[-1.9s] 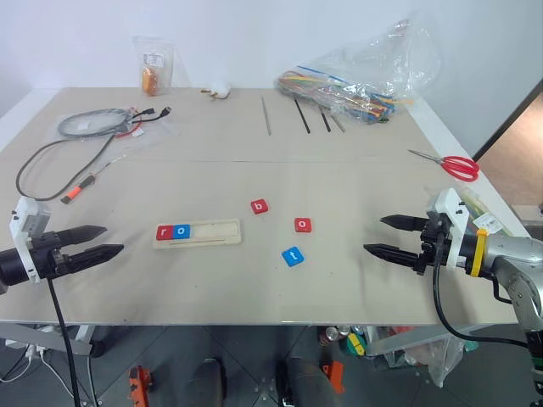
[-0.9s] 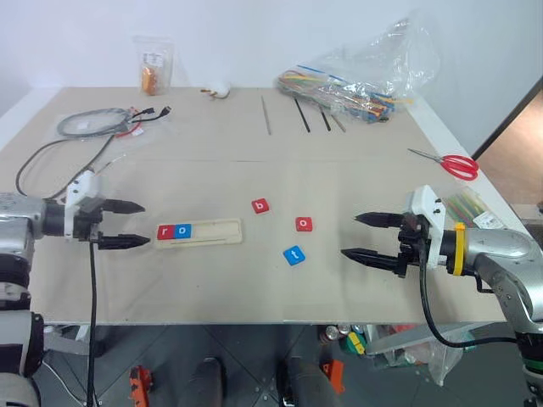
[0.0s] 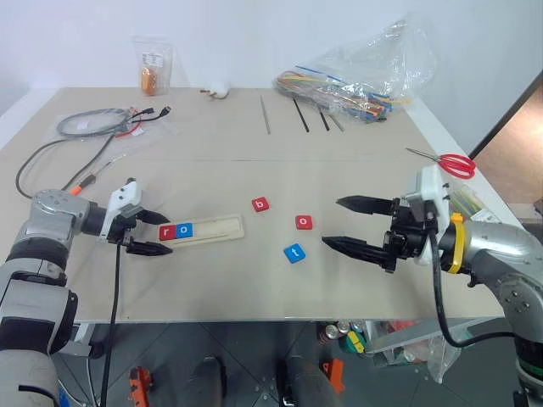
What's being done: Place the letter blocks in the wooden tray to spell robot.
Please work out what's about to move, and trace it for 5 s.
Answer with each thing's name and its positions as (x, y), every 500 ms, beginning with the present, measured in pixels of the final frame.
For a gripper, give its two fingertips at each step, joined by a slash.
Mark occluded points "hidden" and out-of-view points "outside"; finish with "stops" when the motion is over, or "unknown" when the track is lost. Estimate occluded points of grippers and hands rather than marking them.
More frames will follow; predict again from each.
wooden tray: (200, 231) (205, 241) (207, 239) (212, 237) (219, 236) (216, 237) (216, 236) (215, 236) (209, 236) stops
red letter r block: (167, 232) (171, 242) (173, 238) (179, 236) (186, 234) (184, 235) (184, 234) (183, 233) (177, 234) stops
blue letter o block: (184, 231) (189, 241) (191, 237) (196, 235) (203, 234) (201, 234) (200, 233) (200, 232) (194, 233) stops
red letter b block: (260, 204) (260, 204) (260, 204) (261, 203) (263, 203) (258, 203) (257, 202) (256, 202) (251, 201) stops
left gripper: (171, 221)/(173, 251) (175, 231)/(175, 249) (177, 226)/(176, 246) (183, 218)/(182, 243) (191, 210)/(189, 241) (187, 203)/(184, 237) (178, 206)/(178, 241) (175, 198)/(179, 235) (172, 207)/(176, 243) stops
right gripper: (336, 202)/(322, 238) (329, 203)/(316, 240) (328, 204)/(315, 241) (328, 206)/(314, 242) (328, 207)/(313, 244) (329, 198)/(316, 235) (297, 187)/(276, 214) (284, 186)/(262, 209) (272, 183)/(249, 206) (260, 187)/(240, 209) (252, 190)/(232, 210)

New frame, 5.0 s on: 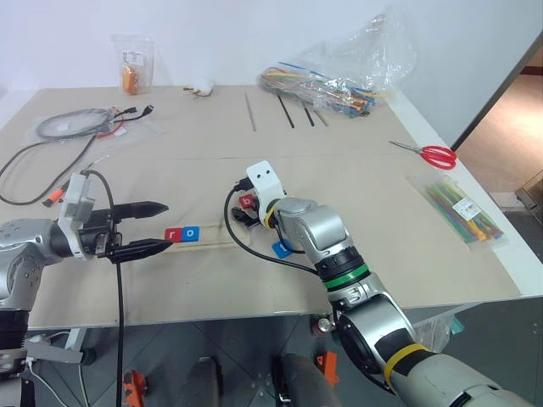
red letter b block: (248, 201) (264, 197) (302, 190) (317, 218) (316, 229) (310, 231) (309, 233) stops
left gripper: (169, 208)/(173, 242) (169, 213)/(174, 247) (171, 218)/(176, 252) (185, 217)/(189, 251) (190, 214)/(192, 248) (196, 214)/(196, 250) (198, 215)/(197, 251) (193, 218)/(192, 255) (180, 227)/(178, 266) (174, 228)/(175, 267) (169, 228)/(170, 268)
right gripper: (252, 190)/(232, 210) (268, 190)/(258, 202) (307, 184)/(296, 196) (322, 212)/(311, 223) (321, 222)/(310, 233) (315, 218)/(292, 233) (341, 207)/(318, 230) (336, 218)/(329, 250) (308, 221)/(309, 256) (305, 220)/(309, 254) (303, 220)/(309, 253)

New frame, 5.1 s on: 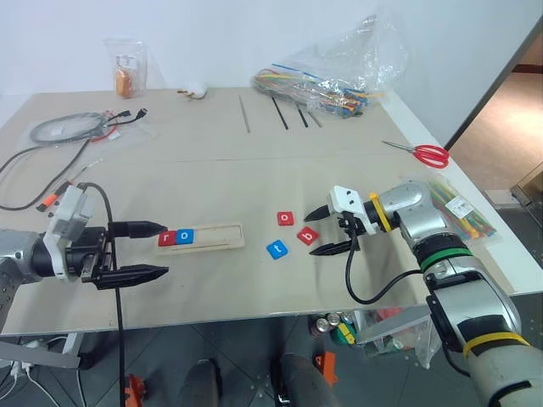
red letter b block: (307, 236) (304, 235) (302, 235) (303, 235) (304, 235) (304, 236) (306, 236) (296, 224) (266, 217) (242, 219) (218, 224)
left gripper: (168, 228)/(169, 269) (168, 228)/(170, 268) (168, 227)/(171, 267) (168, 224)/(172, 265) (170, 223)/(173, 264) (169, 222)/(172, 263) (170, 222)/(172, 262) (168, 222)/(172, 261) (150, 216)/(156, 251) (150, 216)/(156, 251) (147, 224)/(152, 256)
right gripper: (304, 220)/(309, 254) (300, 221)/(304, 252) (296, 224)/(299, 249) (297, 224)/(299, 248) (298, 223)/(299, 244) (300, 225)/(302, 247) (302, 227)/(303, 247) (294, 215)/(291, 233) (268, 208)/(257, 224) (245, 211)/(232, 226) (223, 217)/(208, 230)

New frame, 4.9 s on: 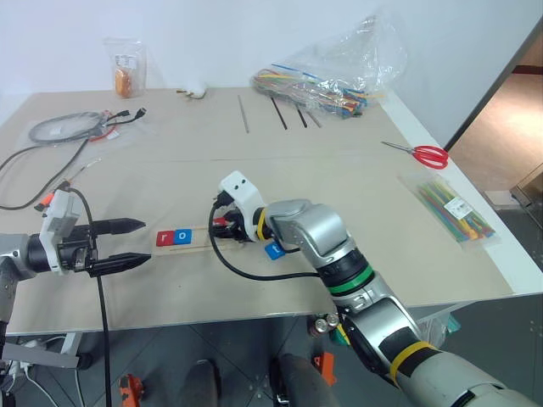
red letter b block: (221, 224) (209, 226) (203, 229) (202, 232) stops
left gripper: (146, 224)/(152, 256) (150, 223)/(155, 255) (155, 222)/(160, 253) (157, 223)/(161, 253) (159, 225)/(163, 256) (174, 223)/(176, 257) (184, 219)/(183, 254) (187, 220)/(186, 257) (191, 225)/(188, 264) (185, 217)/(187, 254) (180, 208)/(185, 244)
right gripper: (225, 216)/(210, 230) (215, 218)/(200, 231) (209, 222)/(194, 236) (207, 222)/(188, 238) (216, 210)/(190, 233) (261, 192)/(245, 219) (296, 200)/(288, 229) (297, 208)/(293, 239) (291, 204)/(286, 232) (288, 205)/(283, 232) (285, 206)/(280, 232)

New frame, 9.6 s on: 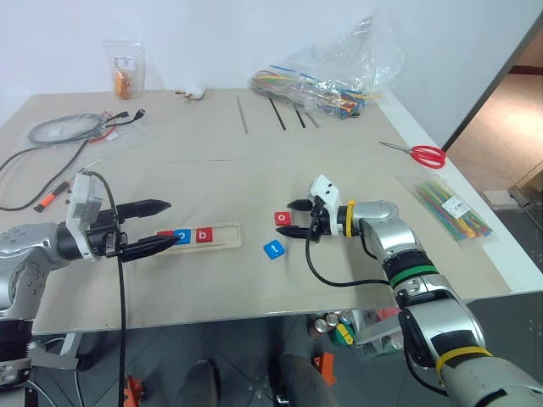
left gripper: (171, 204)/(181, 238) (174, 205)/(183, 238) (176, 205)/(186, 237) (178, 204)/(189, 235) (178, 205)/(189, 236) (177, 207)/(189, 237) (179, 211)/(190, 240) (189, 210)/(200, 239) (198, 211)/(207, 240) (199, 208)/(207, 237) (197, 205)/(205, 234)
right gripper: (287, 206)/(276, 229) (291, 206)/(280, 229) (296, 205)/(283, 229) (298, 205)/(286, 228) (287, 205)/(277, 230) (281, 204)/(271, 229) (296, 201)/(285, 225) (304, 202)/(285, 225) (304, 198)/(282, 217) (300, 199)/(277, 217) (292, 205)/(270, 223)

